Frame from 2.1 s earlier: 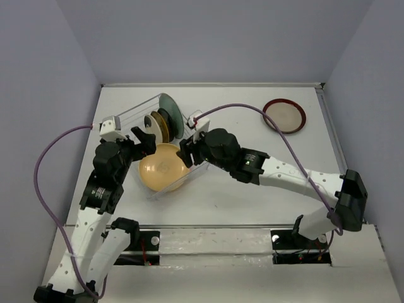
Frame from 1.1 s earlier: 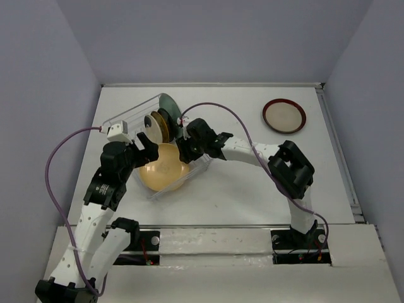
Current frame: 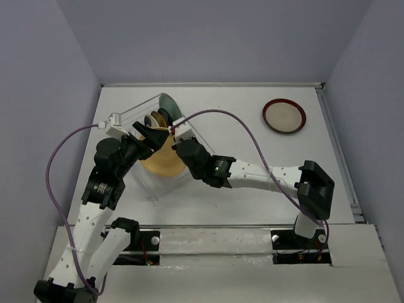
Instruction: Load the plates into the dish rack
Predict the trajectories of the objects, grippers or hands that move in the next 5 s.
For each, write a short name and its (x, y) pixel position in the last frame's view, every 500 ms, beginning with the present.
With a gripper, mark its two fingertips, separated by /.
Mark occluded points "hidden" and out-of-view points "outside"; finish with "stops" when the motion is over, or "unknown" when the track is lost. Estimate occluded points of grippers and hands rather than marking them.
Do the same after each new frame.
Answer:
large yellow plate: (163, 152) (162, 140) (169, 148) (169, 148) (166, 144) (162, 137) (157, 133) (136, 127) (138, 126) (143, 127) (145, 133)
robot's left gripper: (155, 140)/(168, 131) (158, 140)/(169, 129) (155, 134)/(164, 124) (161, 138)/(170, 127) (163, 133)/(168, 127) (160, 127)/(160, 127) (156, 124)/(156, 123) (136, 117)/(137, 117) (139, 115)/(139, 115) (143, 117)/(144, 117) (144, 122)/(144, 122)
robot's right gripper: (185, 139)/(185, 139) (188, 133)/(188, 133) (184, 143)/(184, 143) (184, 142)/(184, 142) (175, 149)/(175, 149) (172, 152)/(174, 151) (191, 147)/(209, 138) (207, 145)/(225, 137) (211, 161)/(227, 153) stops

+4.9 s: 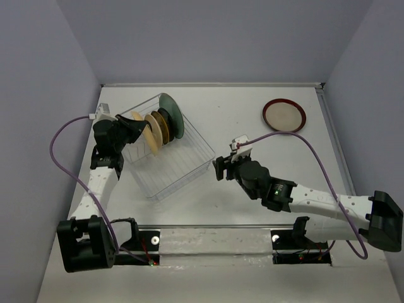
red-rimmed cream plate: (284, 116) (284, 116) (284, 116) (284, 116) (283, 115) (277, 116) (260, 120) (242, 128) (225, 144) (217, 153) (212, 157)
robot's left gripper: (144, 122)/(144, 121) (138, 125)/(149, 114) (128, 120)/(144, 112) (142, 140)/(161, 142) (148, 143)/(167, 146) (151, 144)/(170, 147) (178, 145)/(194, 150) (193, 138)/(208, 140) (204, 137)/(208, 138) (200, 138)/(203, 139) (197, 142)/(200, 143)
robot's right gripper: (213, 160)/(230, 153) (214, 160)/(231, 153) (242, 141)/(255, 142) (291, 135)/(297, 147) (298, 124)/(302, 136) (293, 131)/(293, 131) (275, 128)/(275, 128) (264, 136)/(264, 136) (244, 149)/(244, 149) (233, 152)/(235, 152) (225, 158)/(225, 158)

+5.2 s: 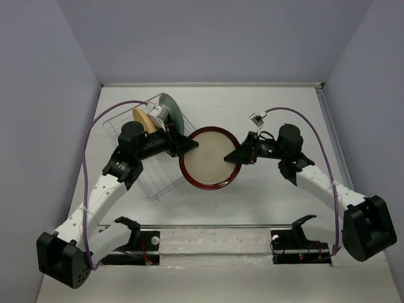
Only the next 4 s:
red-rimmed cream plate: (210, 158) (193, 149) (150, 140) (140, 130) (134, 128) (132, 134) (135, 134) stops
robot's left gripper: (195, 141)/(198, 142) (153, 117)/(173, 118) (99, 120)/(122, 115) (87, 130)/(111, 125) (90, 130)/(114, 126) (91, 129)/(115, 126) (93, 128)/(117, 124) (107, 123)/(131, 119) (125, 132)/(147, 131)
robot's right gripper: (224, 158)/(224, 157) (208, 150)/(209, 149) (163, 138)/(167, 136) (149, 127)/(153, 126) (145, 128)/(149, 127) (142, 137)/(146, 136) (132, 141)/(150, 133) (176, 129)/(200, 121) (258, 132)/(280, 135)

